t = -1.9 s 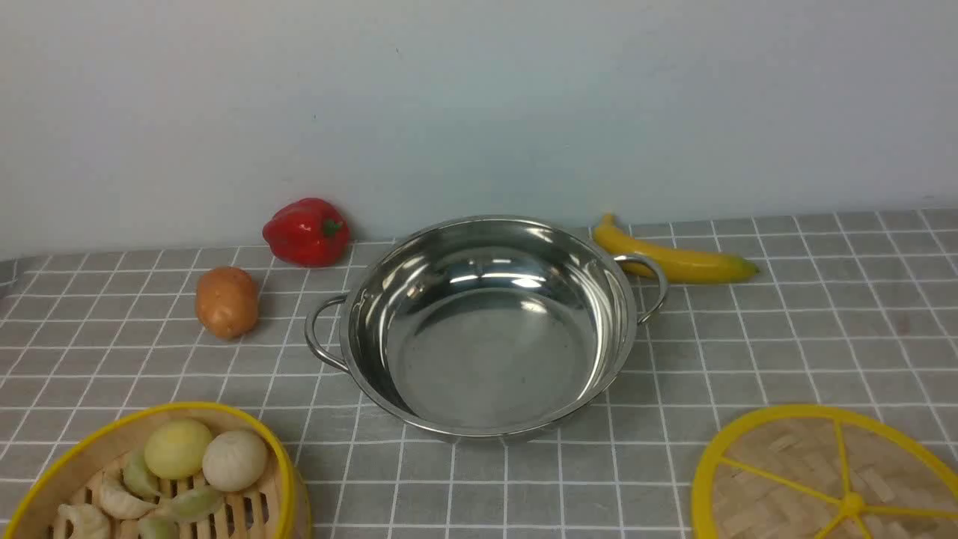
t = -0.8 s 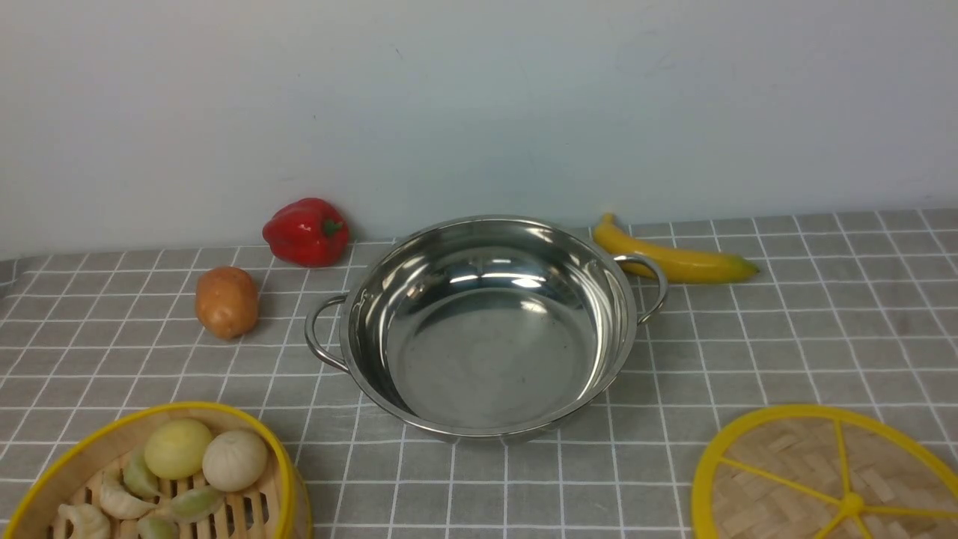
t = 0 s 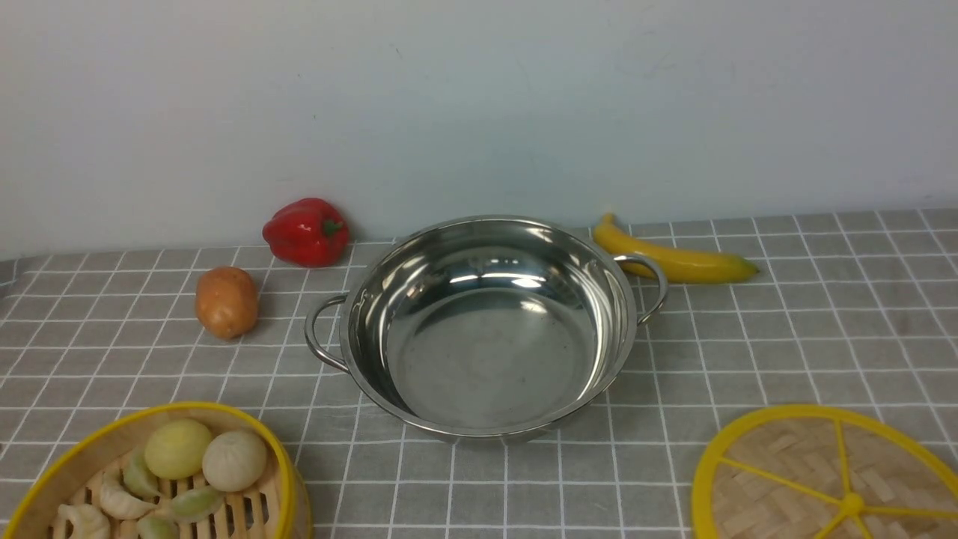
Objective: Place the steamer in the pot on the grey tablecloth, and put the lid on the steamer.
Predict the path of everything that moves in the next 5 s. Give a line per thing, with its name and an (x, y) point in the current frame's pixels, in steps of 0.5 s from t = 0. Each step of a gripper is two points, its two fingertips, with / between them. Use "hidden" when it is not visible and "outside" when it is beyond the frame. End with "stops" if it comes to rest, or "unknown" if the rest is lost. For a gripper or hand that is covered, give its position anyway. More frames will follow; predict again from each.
bamboo steamer basket with dumplings: (156, 506) (156, 506) (156, 506) (156, 506) (156, 506) (148, 485) (210, 358) (303, 318) (432, 260) (482, 283) (492, 305)
robot's left gripper: outside (79, 538)/outside (203, 530)/outside outside outside outside (245, 397)/(249, 403) (319, 391)/(322, 398) (448, 306)/(450, 313) (489, 341)/(489, 348) (502, 371)/(503, 378)

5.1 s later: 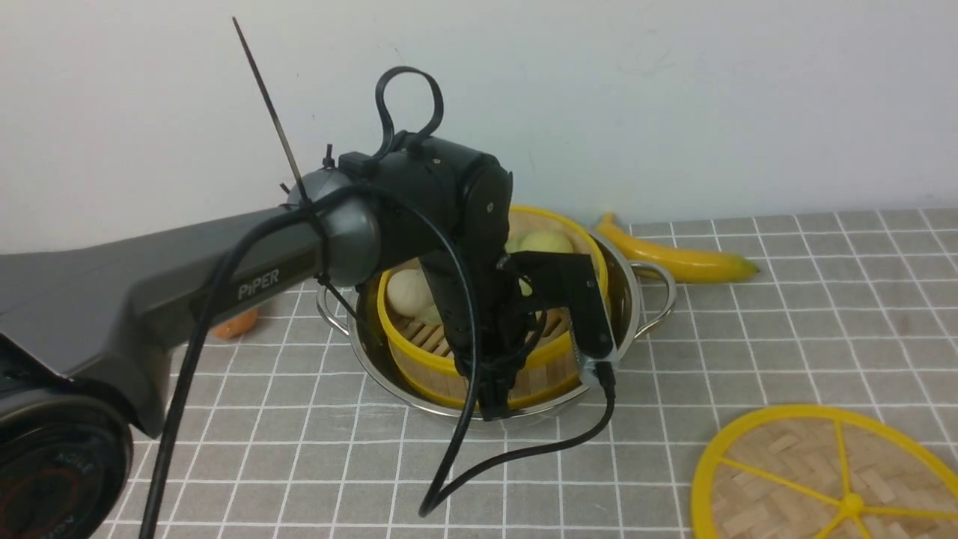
robot's left gripper: (503, 372)/(504, 379) (499, 353)/(504, 389) (482, 200)/(514, 256) (434, 83)/(474, 116) (318, 63)/(346, 78) outside/(30, 401) outside outside stops

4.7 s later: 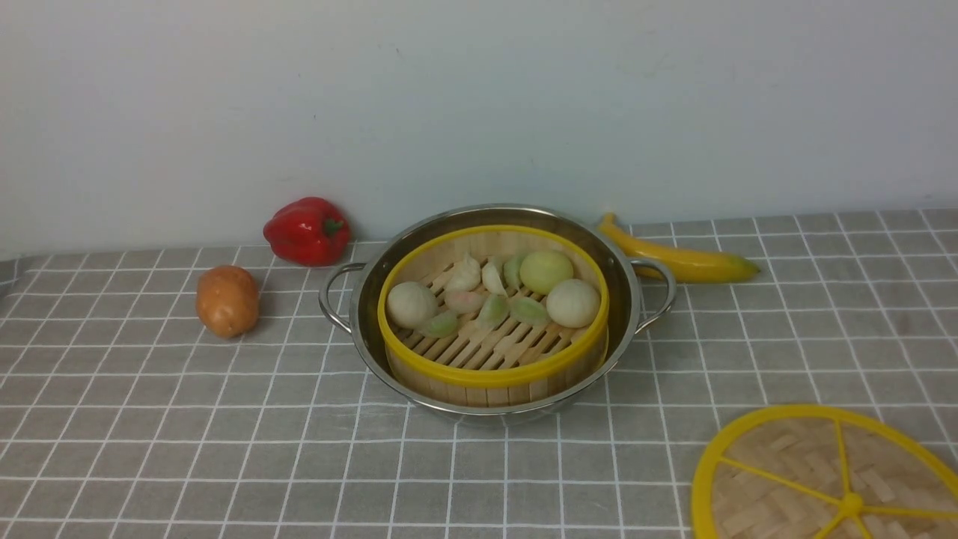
woven lid with yellow rim: (841, 512) (841, 512) (841, 512) (841, 512) (841, 512) (841, 512) (840, 515) (820, 447) (696, 300) (605, 245) (554, 246)
robot's right gripper: outside outside outside (935, 435)/outside (874, 506)/(899, 486) (851, 513)/(876, 495) (841, 518)/(865, 502) (831, 484)/(847, 474) (770, 259)/(786, 248) (595, 211)/(606, 198) (547, 238)/(555, 224)

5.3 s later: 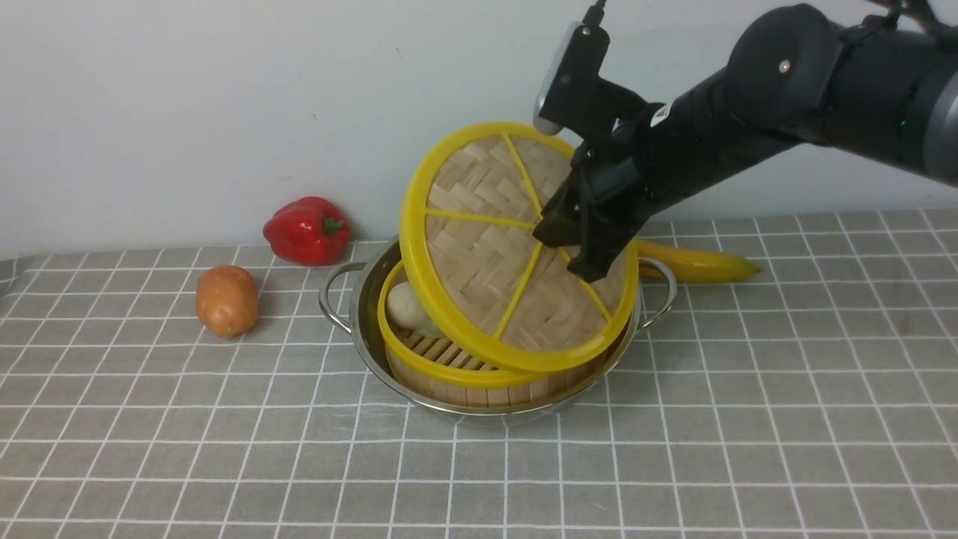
woven lid with yellow rim: (519, 247) (516, 243) (507, 249) (506, 249) (509, 245) (510, 251) (510, 249) (505, 250) (501, 257) (502, 271) (497, 256)
robot's right gripper: (546, 235)/(553, 220) (545, 227)/(551, 211) (532, 249)/(538, 233) (519, 228)/(523, 211) (526, 224)/(530, 207) (535, 236)/(539, 219) (533, 236)/(537, 219) (518, 242)/(520, 224) (519, 238)/(521, 220) (518, 254)/(520, 236) (520, 245)/(521, 227)

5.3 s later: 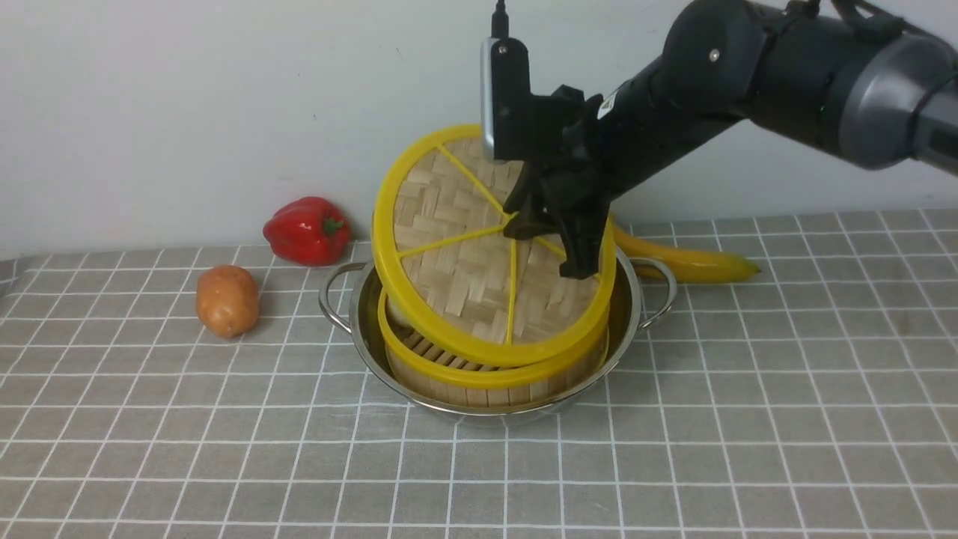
woven lid with yellow rim: (494, 246) (507, 241) (512, 249) (505, 273) (500, 282) (497, 291) stops
robot's right gripper: (515, 232)/(515, 214) (522, 221)/(522, 203) (534, 238)/(535, 220) (520, 253)/(520, 235) (506, 251)/(505, 233) (501, 261)/(500, 242) (493, 250)/(494, 224) (499, 258)/(502, 231) (499, 273)/(502, 248) (494, 255)/(495, 248) (501, 253)/(502, 246)

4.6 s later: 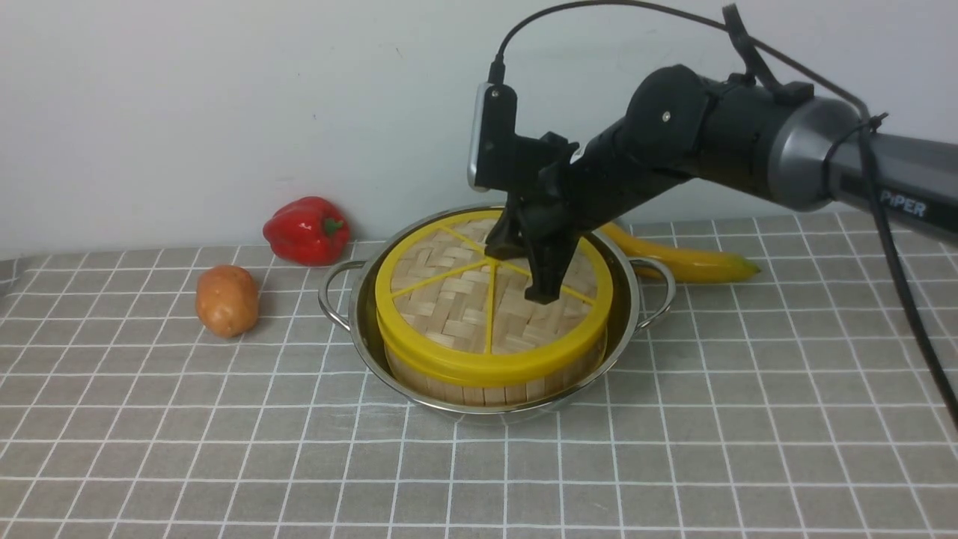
robot's right gripper: (494, 254)/(495, 248) (496, 255)/(498, 249) (495, 249)/(496, 240) (577, 17)/(577, 17) outside (713, 65)/(718, 64) outside outside outside stops

